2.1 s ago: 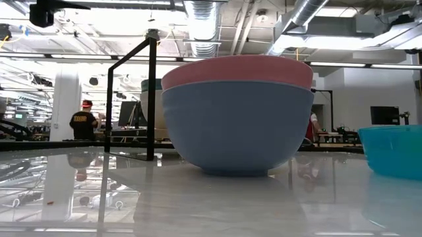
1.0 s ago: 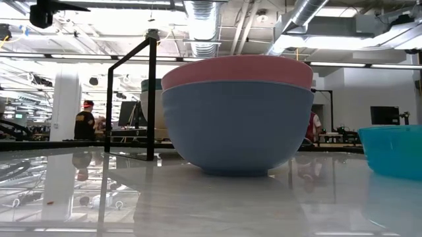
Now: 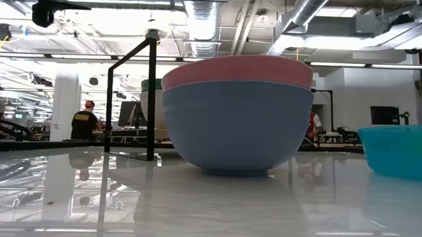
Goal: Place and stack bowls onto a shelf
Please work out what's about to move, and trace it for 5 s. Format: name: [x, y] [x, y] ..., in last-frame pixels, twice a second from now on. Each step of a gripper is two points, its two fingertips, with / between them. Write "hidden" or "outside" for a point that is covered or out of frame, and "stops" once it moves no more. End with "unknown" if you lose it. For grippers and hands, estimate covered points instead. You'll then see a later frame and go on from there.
pink bowl: [237, 108] [237, 108] [237, 108] [237, 108] [237, 108] [237, 108] [239, 108] [241, 108] [242, 108] [246, 108] [247, 109]
grey-blue bowl: [237, 127] [237, 127] [237, 127] [237, 127] [237, 127] [237, 127] [239, 127] [242, 127] [242, 127] [246, 128] [247, 128]
robot's left gripper: [92, 9]/outside [91, 11]/outside [91, 10]/outside [89, 12]/outside [88, 12]/outside [86, 15]/outside [86, 15]/outside [85, 17]/outside stops
robot's right gripper: outside outside outside outside/[254, 14] [284, 55]/[292, 70] [272, 78]/[281, 91] [266, 96]/[275, 104] [269, 92]/[273, 94] [277, 89]/[292, 100] [282, 94]/[297, 103] [279, 94]/[294, 103]

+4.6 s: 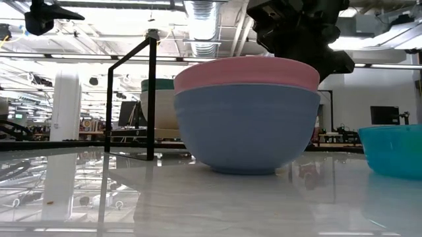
pink bowl: [247, 109] [247, 109] [247, 109] [247, 109] [247, 109] [247, 109] [247, 109] [247, 109] [247, 88] [244, 80] [238, 100]
grey-blue bowl: [247, 128] [247, 128] [247, 128] [247, 128] [247, 128] [247, 128] [247, 128] [247, 128] [247, 108] [243, 100] [238, 120]
robot's right gripper: [281, 94]/[296, 104] [279, 94]/[294, 103] [270, 96]/[285, 105] [269, 95]/[283, 104] [266, 95]/[280, 104] [268, 95]/[280, 103] [271, 96]/[281, 103] [272, 112]/[283, 119] [277, 109]/[279, 110] [271, 89]/[273, 91] [266, 115]/[276, 119]

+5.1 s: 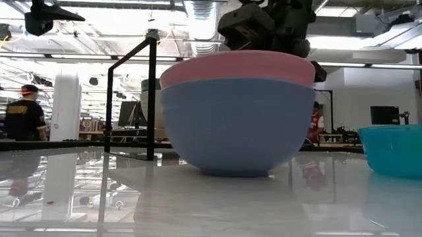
pink bowl: [237, 105] [247, 105] [247, 94] [209, 35] [186, 16] [184, 42] [184, 64] [182, 69] [181, 88] [181, 92] [181, 93]
grey-blue bowl: [237, 126] [247, 125] [258, 124] [277, 124] [288, 133] stops
robot's right gripper: [266, 113]/[276, 117] [268, 103]/[283, 110] [286, 106]/[288, 106] [237, 46]/[239, 47] [212, 23]/[213, 25] [208, 54]/[209, 55] [211, 71]/[212, 71] [208, 72]/[210, 73] [204, 70]/[209, 73] [195, 54]/[205, 61] [199, 68]/[200, 68]

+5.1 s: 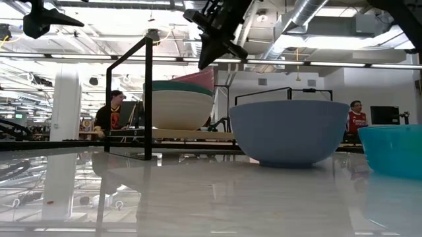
grey-blue bowl: [289, 133] [289, 133] [289, 133] [289, 133] [289, 133] [289, 133] [289, 133] [284, 133] [263, 65] [214, 25] [187, 48]
robot's right gripper: [200, 68]/[200, 68] [200, 69]/[201, 69] [197, 78]/[198, 78] [197, 55]/[198, 56] [188, 71]/[191, 72] [272, 69]/[277, 70] [295, 111]/[308, 110] [308, 126]/[310, 126] [299, 75]/[300, 75] [235, 26]/[236, 26] [208, 65]/[209, 65]

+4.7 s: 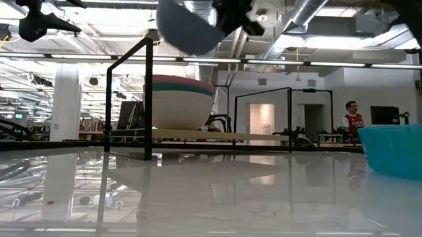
grey-blue bowl: [189, 28] [186, 61] [183, 88] stops
robot's left gripper: [81, 31]/[86, 11] [81, 31]/[86, 11] [80, 33]/[86, 13] [80, 33]/[86, 13] [80, 33]/[85, 13] [79, 35]/[85, 16] [80, 36]/[87, 17] stops
robot's right gripper: [216, 41]/[217, 42] [210, 74]/[210, 74] [206, 75]/[214, 79] [184, 35]/[192, 43] [186, 64]/[187, 64] [220, 26]/[220, 26] outside [219, 33]/[219, 33] [204, 67]/[204, 67] [206, 71]/[206, 71] [237, 51]/[238, 57]

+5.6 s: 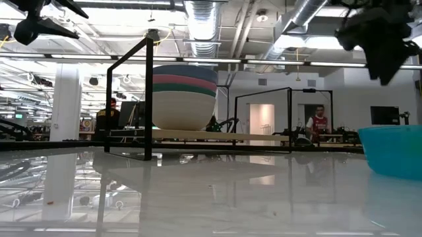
lime green bowl: hidden hidden hidden hidden [364, 135] [302, 118] [251, 118] [243, 123] stops
translucent turquoise bowl: [404, 151] [404, 151] [404, 151] [398, 152] [389, 152] stops
robot's right gripper: [374, 80]/[384, 86] [408, 104]/[413, 109] outside outside [402, 143]/[403, 143] [303, 103]/[304, 103] [256, 107]/[256, 107] [253, 115]/[257, 115] [251, 83]/[261, 86] [334, 31]/[345, 36] [395, 100]/[410, 104]

